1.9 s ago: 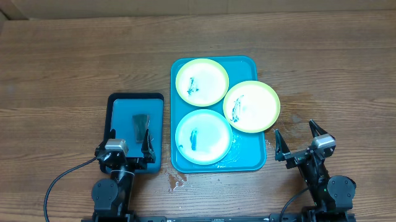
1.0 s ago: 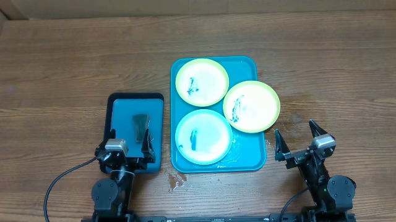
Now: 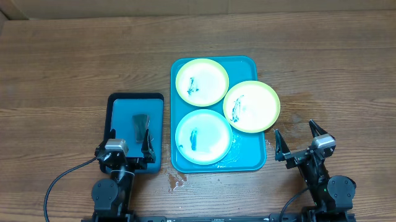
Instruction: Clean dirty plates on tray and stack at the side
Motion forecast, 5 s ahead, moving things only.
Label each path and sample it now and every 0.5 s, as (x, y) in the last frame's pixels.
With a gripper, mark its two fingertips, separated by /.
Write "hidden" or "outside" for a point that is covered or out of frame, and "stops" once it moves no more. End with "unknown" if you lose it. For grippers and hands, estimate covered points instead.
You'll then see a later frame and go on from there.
dark sponge: (141, 127) (141, 127) (141, 127) (141, 127) (142, 128) (142, 129) (143, 129) (143, 128) (142, 119) (140, 111) (173, 120)
robot's left gripper: (115, 130)/(147, 130) (114, 130)/(145, 129) (122, 126)/(150, 127) (113, 114)/(146, 110) (123, 125)/(154, 116) (128, 137)/(149, 131) (125, 134)/(145, 128) (137, 127)/(143, 126) (142, 134)/(142, 134) (140, 107)/(140, 107) (175, 109)/(175, 109)
robot's right gripper: (277, 130)/(309, 121) (277, 130)/(309, 121) (277, 129)/(312, 115) (280, 115)/(313, 105) (258, 100)/(282, 98) (232, 122)/(259, 122) (219, 134)/(247, 131) (217, 136)/(245, 133) (225, 132)/(250, 130) (232, 136)/(240, 136) (233, 137)/(233, 137)

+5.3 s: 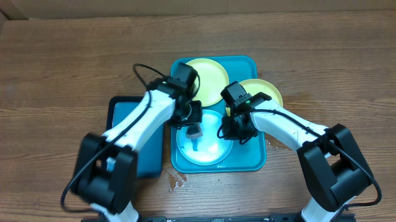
light blue plate: (205, 138) (204, 137) (203, 136) (204, 135) (206, 133) (207, 131) (208, 129) (210, 126) stops
yellow-green plate: (254, 105) (254, 105) (254, 105) (255, 104) (256, 103) (257, 101) (259, 100) (261, 99) stops
yellow-green plate: (202, 82) (202, 82) (202, 82) (202, 81) (202, 80) (203, 79) (203, 76) (204, 74) stops
dark sponge: (193, 125) (197, 132) (187, 134) (191, 135) (195, 136) (200, 137) (209, 135) (217, 134) (207, 132) (190, 121) (179, 112)
robot's left gripper: (193, 122)/(194, 121) (200, 132)/(200, 132) (187, 132)/(187, 132) (196, 129)/(196, 129) (218, 133)/(218, 133) (190, 133)/(190, 133) (187, 120)/(187, 120) (227, 128)/(227, 128) (210, 135)/(210, 135) (183, 120)/(183, 120) (174, 103)/(174, 103)

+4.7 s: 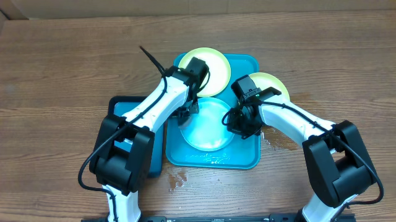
light blue plate: (207, 124) (210, 126) (211, 127) (196, 117) (148, 121) (135, 121) (135, 118) (137, 113) (138, 109) (139, 109) (150, 103)
dark sponge: (185, 115) (174, 109) (151, 130) (147, 133) (147, 133) hidden hidden hidden hidden hidden (147, 133)
robot's left gripper: (177, 113)/(177, 113) (169, 106)/(169, 106) (143, 126)/(143, 126) (123, 115)/(152, 104) (87, 102)/(121, 85) (80, 108)/(116, 91) (72, 111)/(106, 91) (40, 133)/(65, 99) stops
robot's right gripper: (236, 133)/(236, 133) (238, 134)/(238, 134) (239, 134)/(239, 134) (232, 117)/(232, 117) (174, 108)/(174, 108) (166, 109)/(166, 109) (163, 116)/(163, 116) (165, 109)/(165, 109) (170, 102)/(170, 102) (169, 103)/(169, 103) (183, 99)/(183, 99)

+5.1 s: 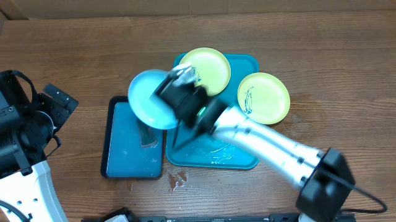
light blue plate: (156, 99) (244, 52) (335, 95) (322, 108) stops
yellow-green plate: (264, 99) (264, 99) (264, 99) (264, 99) (264, 99) (265, 100) (265, 104) (260, 106) (256, 109) (239, 117) (215, 128)
robot's right gripper: (190, 95)/(190, 95) (274, 71)/(274, 71) (354, 119)/(354, 119) (324, 109)/(340, 129) (282, 103)/(296, 109) (280, 110)/(287, 113) (283, 115)/(288, 117) (286, 117)/(295, 121) (282, 124)/(282, 124) (258, 126)/(259, 126) (239, 131)/(251, 136)

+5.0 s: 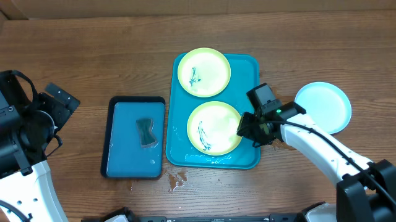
dark sponge: (147, 133) (147, 133) (147, 133) (146, 132) (144, 129) (142, 126) (160, 119) (179, 112) (193, 115) (195, 122) (207, 118)
robot's left gripper: (43, 132)/(67, 98) (96, 122)/(126, 105) (126, 139)/(145, 130) (136, 132)/(147, 129) (143, 135)/(143, 135) (138, 123)/(138, 123) (141, 118)/(142, 118) (179, 108)/(180, 108) (217, 118)/(217, 118) (191, 122)/(191, 122) (208, 116)/(208, 116)
robot's right gripper: (239, 131)/(251, 136) (241, 115)/(253, 114) (241, 117)/(254, 116) (243, 118)/(254, 118) (259, 109)/(269, 111) (250, 118)/(256, 118) (241, 127)/(245, 127) (241, 124)/(241, 124) (242, 126)/(242, 126) stops

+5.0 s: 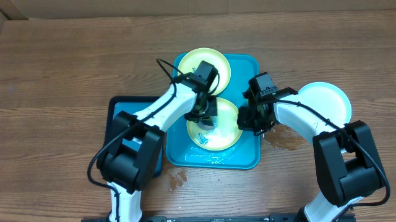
dark sponge: (207, 118) (221, 128) (222, 131) (212, 132) (202, 126) (204, 121) (214, 120) (211, 121) (184, 125) (150, 126) (140, 130)
robot's left gripper: (208, 116)/(208, 116) (225, 128)/(225, 128) (222, 129)/(222, 129) (220, 130)/(220, 130) (191, 123)/(191, 123) (206, 112)/(206, 112) (233, 120)/(234, 120) (201, 115)/(201, 115) (186, 124)/(186, 124) (139, 112)/(139, 112) (129, 133)/(145, 128)

